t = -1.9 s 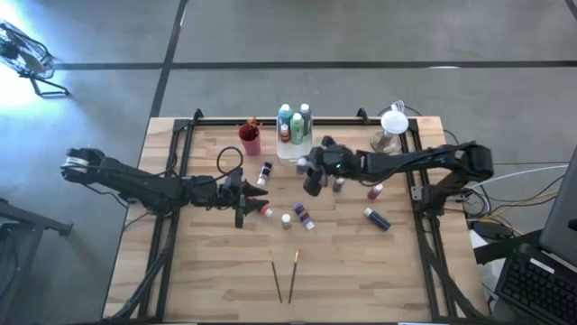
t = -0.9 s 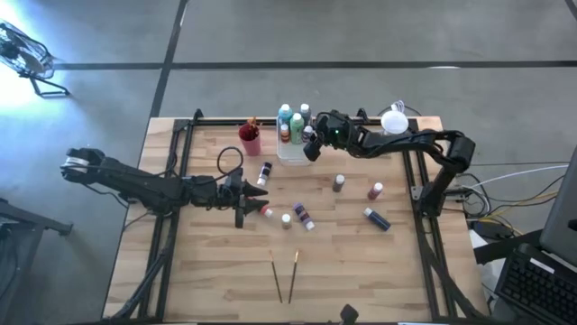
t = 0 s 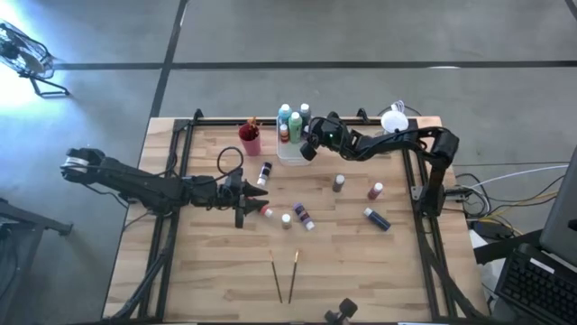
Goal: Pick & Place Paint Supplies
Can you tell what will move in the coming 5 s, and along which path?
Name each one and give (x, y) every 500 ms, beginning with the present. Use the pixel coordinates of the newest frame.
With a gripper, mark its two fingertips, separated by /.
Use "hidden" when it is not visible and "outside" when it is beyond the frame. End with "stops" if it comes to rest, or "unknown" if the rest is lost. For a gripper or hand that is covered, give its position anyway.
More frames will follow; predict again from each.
robot's left gripper: (268, 193)/(269, 202) (268, 193)/(269, 202) (268, 193)/(269, 202) (268, 192)/(269, 200) (269, 195)/(269, 203) (268, 197)/(268, 206) (265, 203)/(266, 211) (265, 202)/(266, 209) (267, 219)/(266, 230) (287, 254)/(283, 265) (299, 234)/(305, 242)
robot's right gripper: (304, 131)/(307, 127) (304, 131)/(311, 123) (306, 125)/(313, 117) (313, 143)/(317, 134) (313, 182)/(314, 173) (315, 219)/(313, 207) (317, 241)/(313, 232) (312, 261)/(307, 256) (322, 250)/(319, 242) (332, 232)/(331, 224) (338, 226)/(338, 216)

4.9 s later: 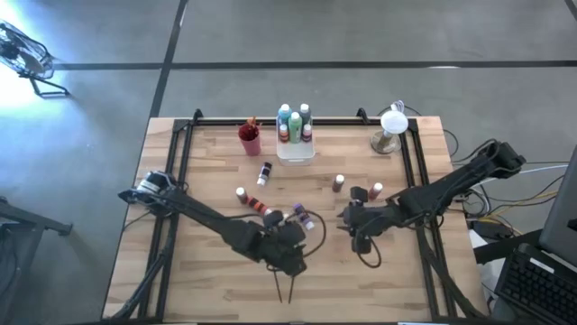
paintbrush with orange bristles: (294, 276) (294, 276) (294, 276) (294, 276) (294, 276) (293, 276) (288, 273) (281, 267) (278, 252) (276, 220) (274, 188)
robot's left gripper: (301, 235)/(305, 245) (295, 239)/(301, 243) (297, 253)/(302, 256) (296, 250)/(301, 254) (296, 250)/(301, 254) (295, 249)/(300, 252) (294, 249)/(298, 252) (295, 250)/(295, 250) (303, 252)/(303, 252) (298, 236)/(298, 236) (278, 183)/(278, 183)
robot's right gripper: (337, 227)/(337, 218) (339, 226)/(338, 218) (343, 226)/(342, 215) (348, 224)/(348, 214) (347, 222)/(347, 213) (347, 223)/(347, 211) (347, 221)/(347, 212) (347, 220)/(347, 212) (347, 221)/(347, 211) (347, 220)/(347, 212) (339, 219)/(339, 211)

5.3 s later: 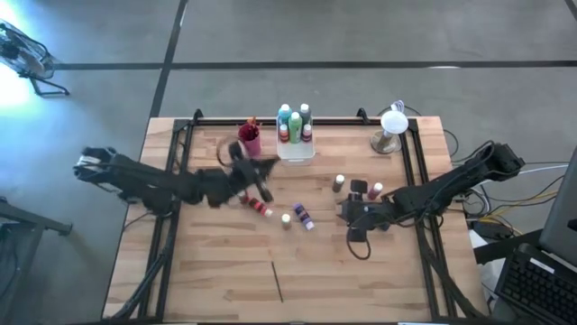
paintbrush with orange bristles: (273, 169) (267, 153) (262, 137) (257, 125) (258, 129) (257, 132) stops
robot's left gripper: (280, 159)/(280, 159) (245, 120)/(245, 120) (256, 106)/(256, 106) (263, 110)/(263, 110) (265, 116)/(265, 116) (266, 119)/(267, 120) (261, 113)/(264, 118) (261, 141)/(262, 149) (251, 178)/(255, 184) (263, 205)/(267, 210) (271, 217)/(276, 221)
robot's right gripper: (337, 215)/(338, 205) (329, 206)/(330, 198) (324, 193)/(325, 185) (324, 192)/(326, 182) (324, 191)/(326, 182) (325, 190)/(326, 183) (324, 191)/(326, 182) (324, 181)/(328, 171) (341, 157)/(346, 150) (351, 150)/(356, 142) (350, 152)/(357, 143)

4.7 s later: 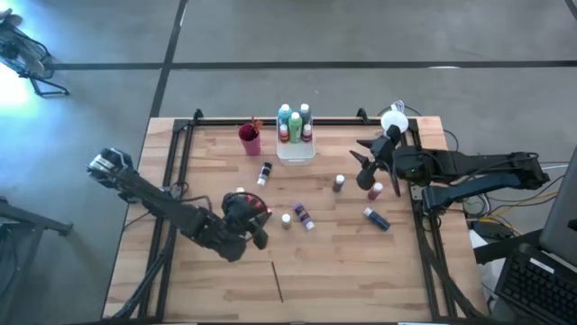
thin dark paintbrush: (276, 277) (276, 277) (276, 277) (276, 277) (276, 277) (276, 277) (276, 277) (276, 277) (272, 257) (267, 232) (262, 208)
robot's left gripper: (267, 208)/(271, 213) (269, 219)/(274, 222) (271, 236)/(277, 238) (263, 245)/(269, 247) (263, 249)/(269, 251) (265, 252)/(272, 253) (267, 251)/(273, 252) (268, 248)/(273, 249) (270, 249)/(270, 249) (276, 240)/(276, 240) (263, 189)/(263, 189)
robot's right gripper: (351, 151)/(356, 143) (350, 154)/(356, 144) (349, 158)/(355, 148) (344, 164)/(350, 153) (344, 166)/(350, 155) stops

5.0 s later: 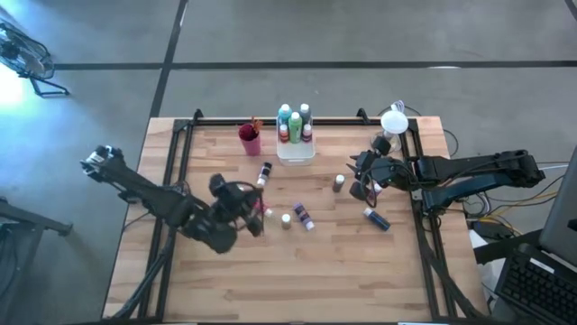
thin dark paintbrush: (262, 208) (261, 169) (252, 127) (245, 120) (246, 123) (251, 127) (251, 130) stops
robot's left gripper: (263, 189)/(263, 189) (268, 148)/(268, 148) (261, 110)/(261, 110) (234, 102)/(234, 102) (245, 107)/(245, 107) (251, 114)/(251, 114) (253, 117)/(253, 117) (253, 117)/(254, 118) (253, 113)/(258, 119) (254, 110)/(260, 117) (244, 101)/(251, 108)

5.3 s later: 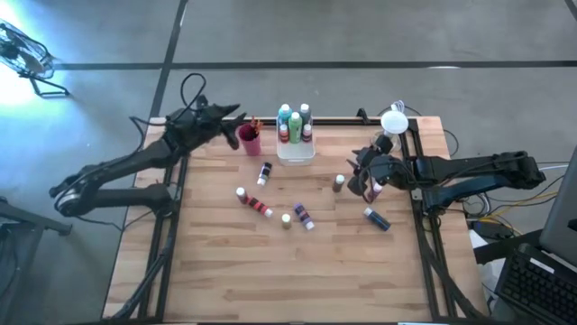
robot's left gripper: (239, 105)/(246, 112) (240, 147)/(243, 156) (237, 182)/(239, 192) (233, 192)/(234, 202) (233, 190)/(235, 199) (233, 188)/(236, 197) (234, 186)/(238, 196) (237, 186)/(242, 200) (240, 184)/(244, 198) stops

